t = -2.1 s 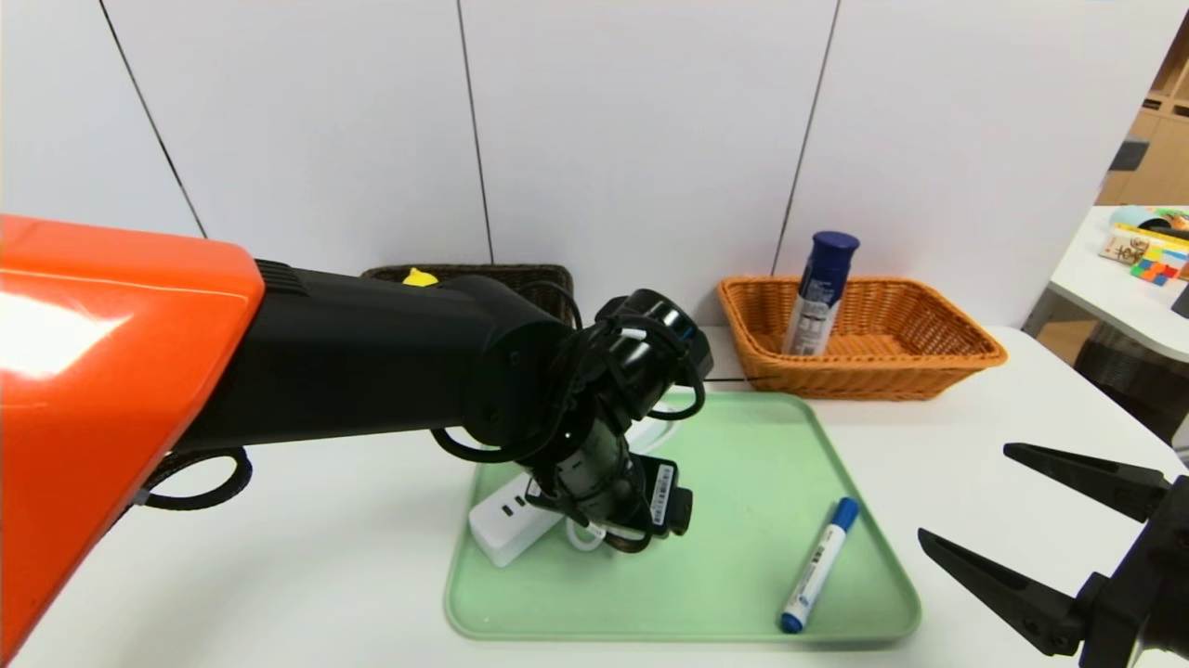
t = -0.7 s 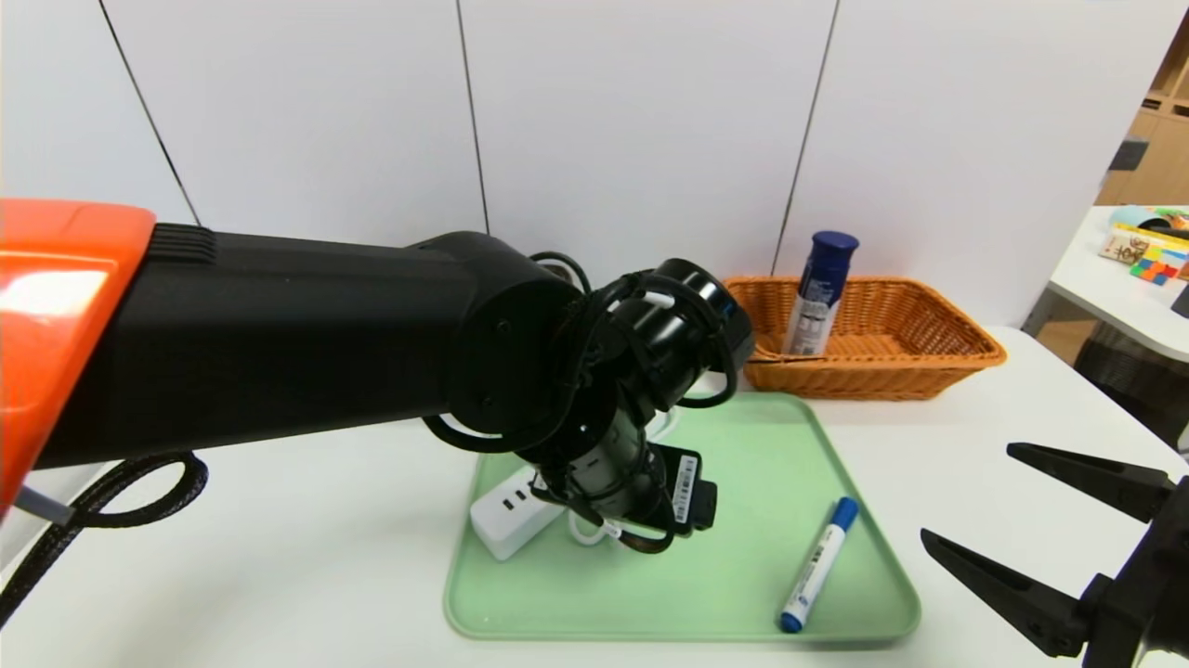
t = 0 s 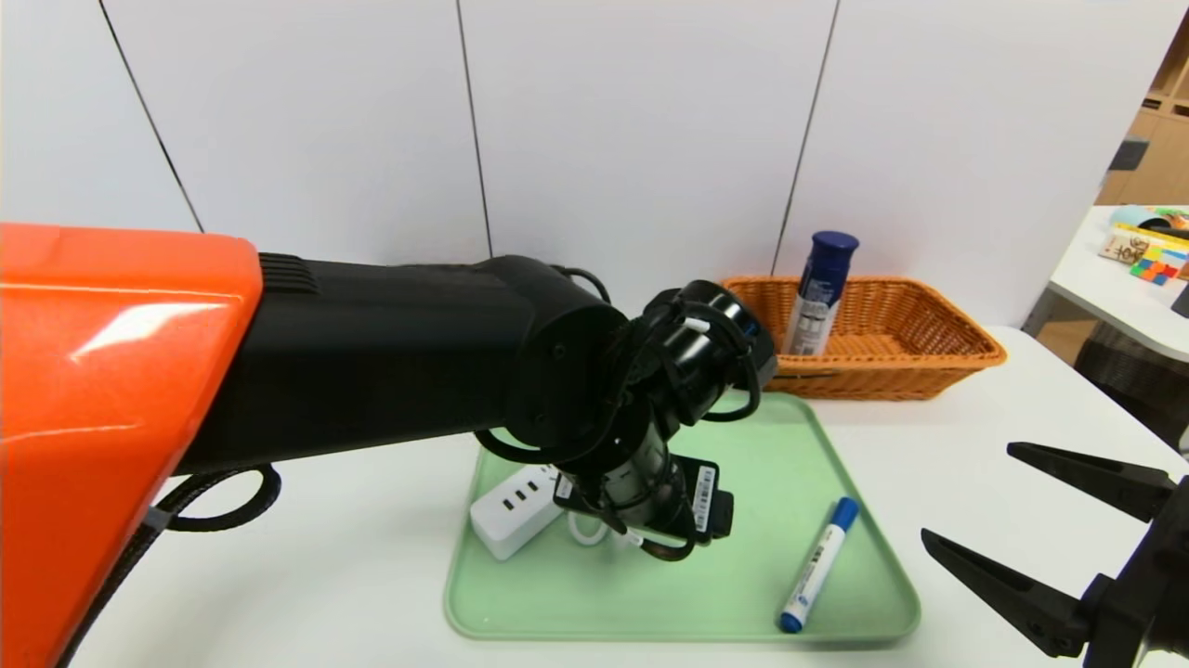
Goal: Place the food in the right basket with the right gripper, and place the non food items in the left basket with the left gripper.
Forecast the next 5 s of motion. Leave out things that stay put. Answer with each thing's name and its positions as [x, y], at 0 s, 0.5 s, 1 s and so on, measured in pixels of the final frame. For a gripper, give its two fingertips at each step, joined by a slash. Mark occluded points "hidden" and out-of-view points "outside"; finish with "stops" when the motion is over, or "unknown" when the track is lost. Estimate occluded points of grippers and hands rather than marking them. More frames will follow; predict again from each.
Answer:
white power strip with cord: [574, 473] [574, 473] [574, 473] [574, 473] [574, 473] [575, 473] [586, 475] [608, 460] [611, 455] [608, 429] [595, 374]
robot's left gripper: [601, 494]/[707, 520] [598, 501]/[701, 526] [589, 500]/[688, 523] [587, 496]/[683, 519] [592, 492]/[688, 515] [597, 493]/[687, 516] [627, 501]/[651, 507] [635, 499]/[641, 500] [634, 475]/[640, 477] [626, 452]/[632, 454] [623, 410]/[630, 414]

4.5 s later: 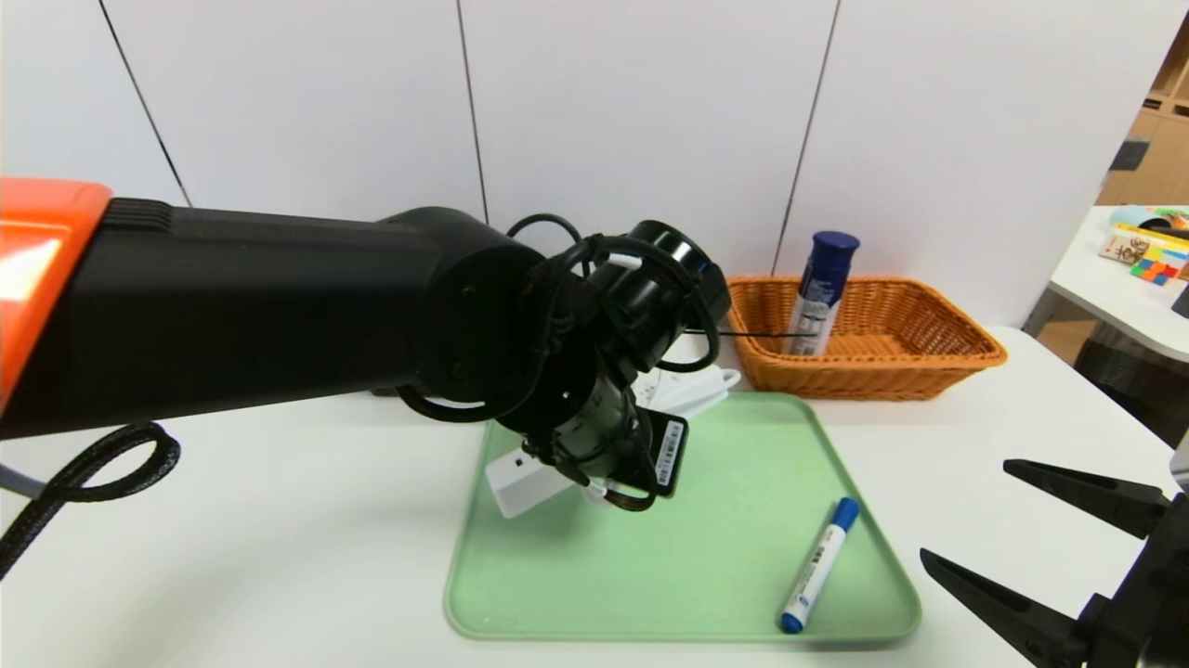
white power strip with cord: [609, 432] [595, 377] [582, 322] [552, 276] [500, 257] [467, 261] [443, 280] [440, 294] [438, 321] [435, 336] [435, 336]
robot's left gripper: [626, 454]/[632, 456] [624, 413]/[630, 417] [589, 357]/[594, 362] [510, 298]/[514, 303] [470, 269]/[474, 273] [434, 272]/[437, 276] [414, 294]/[416, 298] [418, 306]/[421, 310] [422, 306]/[430, 317] [417, 282]/[448, 323] [395, 247]/[449, 304]
robot's right gripper: [929, 568]/[1006, 481] [927, 570]/[1003, 483] [927, 574]/[1002, 487] [926, 579]/[1002, 491] [928, 580]/[1004, 492] [929, 583]/[1004, 495] [928, 585]/[1004, 497] [928, 592]/[1002, 503] [920, 596]/[994, 509] stops

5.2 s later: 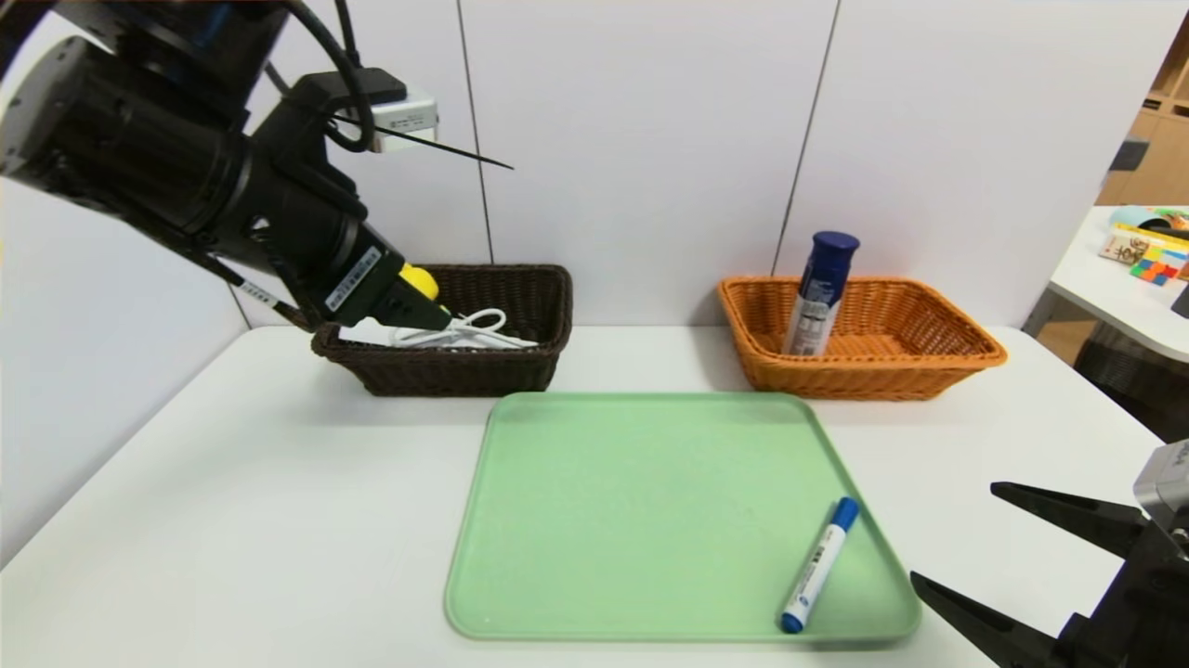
robot's left gripper: [374, 259]/[440, 319] [247, 332]/[336, 405] [132, 434]/[232, 518] [97, 451]/[198, 541] [87, 468]/[188, 561] [92, 472]/[189, 568] [84, 475]/[180, 573] [85, 477]/[181, 575] [87, 481]/[182, 580] [86, 487]/[181, 587] [79, 488]/[174, 589]
robot's right gripper: [919, 590]/[993, 503] [920, 590]/[994, 504] [927, 579]/[1007, 501] [901, 481]/[999, 439] [886, 498]/[992, 472] [888, 545]/[976, 462] [881, 498]/[974, 425] [860, 477]/[983, 460] [855, 537]/[1007, 559] [838, 545]/[994, 599] [828, 507]/[974, 577]

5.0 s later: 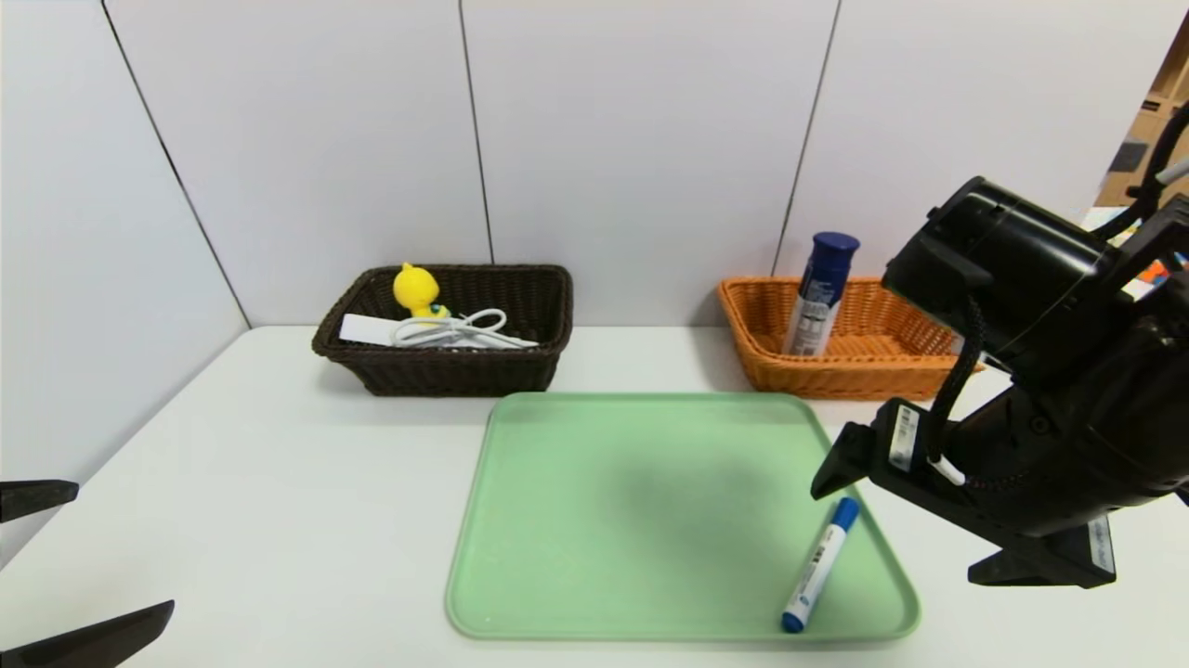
blue and white marker: [819, 564] [819, 564] [819, 564] [819, 564] [819, 564] [819, 564] [819, 557] [818, 546] [818, 535] [806, 481] [789, 411]
robot's left gripper: [79, 488]/[174, 589] [77, 495]/[171, 597] [77, 500]/[171, 603] [73, 506]/[168, 610] [72, 511]/[167, 614] [76, 510]/[171, 612] stops
robot's right gripper: [828, 507]/[974, 577] [805, 540]/[946, 605] [778, 555]/[905, 617] [765, 559]/[887, 618] [761, 562]/[880, 619] [759, 569]/[877, 626] [787, 588]/[849, 618] [810, 598]/[821, 603] [807, 580]/[819, 585] [806, 515]/[818, 519] [793, 442]/[805, 445]

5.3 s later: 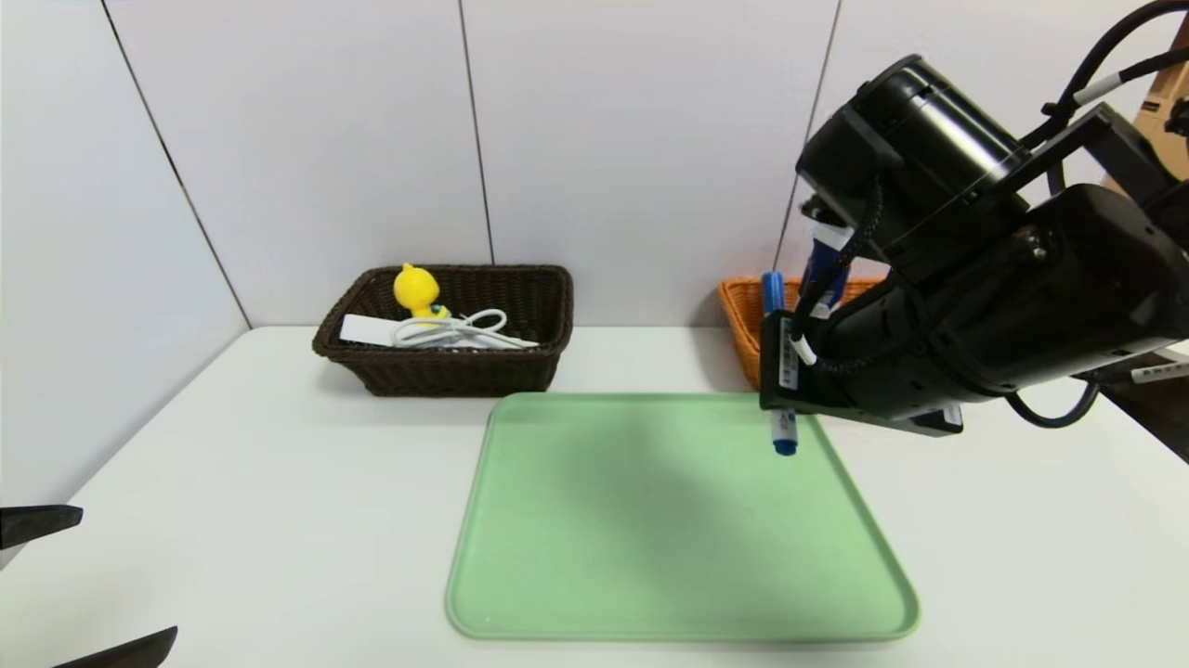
blue and white marker: [778, 364] [737, 291] [692, 255] [628, 230] [574, 213] [532, 202] [504, 206] [495, 234] [496, 251] [496, 298] [494, 321]
robot's left gripper: [83, 512]/[177, 615] [81, 514]/[175, 617] [83, 523]/[176, 627] [83, 537]/[176, 642] [81, 546]/[174, 652] [90, 557]/[179, 665] [105, 555]/[192, 662] [118, 542]/[206, 646] stops
robot's right gripper: [777, 409]/[788, 411] [741, 337]/[751, 336] [703, 297]/[711, 294] [648, 276]/[654, 271] [571, 241]/[578, 236] [536, 230]/[543, 225] [507, 261]/[513, 256] [503, 282]/[510, 277] [504, 284]/[510, 280] [489, 294]/[528, 266] [496, 260]/[557, 222]

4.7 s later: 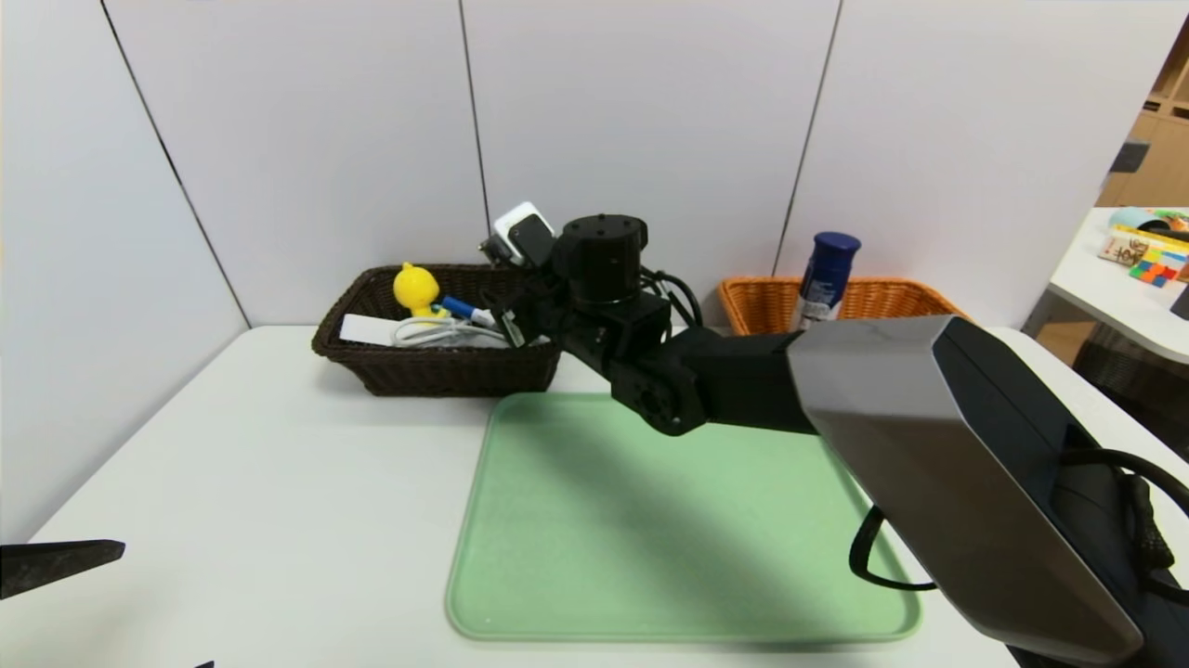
robot's left gripper: [125, 547]/[213, 650] [118, 541]/[208, 642] [110, 514]/[206, 606] [71, 507]/[178, 584] [8, 547]/[130, 613] outside/[70, 660] outside outside outside outside outside
robot's right gripper: [485, 295]/[533, 261] [516, 230]/[582, 192] [584, 271]/[652, 225] [709, 322]/[784, 273] [845, 351]/[943, 312] [1002, 351]/[1134, 329] [1122, 419]/outside outside outside outside outside

